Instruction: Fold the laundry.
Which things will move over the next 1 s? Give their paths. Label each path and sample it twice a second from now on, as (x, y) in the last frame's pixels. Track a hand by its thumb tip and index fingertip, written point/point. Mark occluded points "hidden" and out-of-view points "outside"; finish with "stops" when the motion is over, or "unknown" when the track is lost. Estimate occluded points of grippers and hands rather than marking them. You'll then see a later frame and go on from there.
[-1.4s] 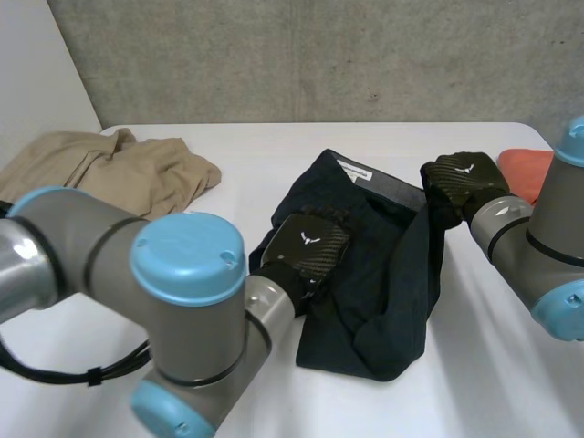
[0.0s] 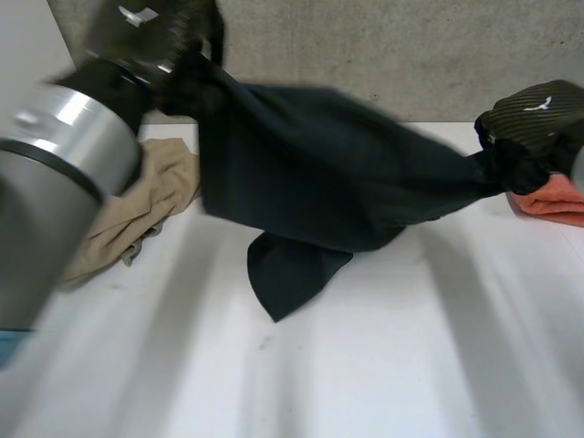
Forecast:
dark navy shorts: (321, 187) (318, 241) (306, 75)
left robot hand: (217, 96)/(217, 62) (186, 162)/(195, 146) (164, 38)/(169, 15)
right robot hand: (491, 172)/(485, 151) (418, 184)/(409, 170) (452, 40)/(441, 16)

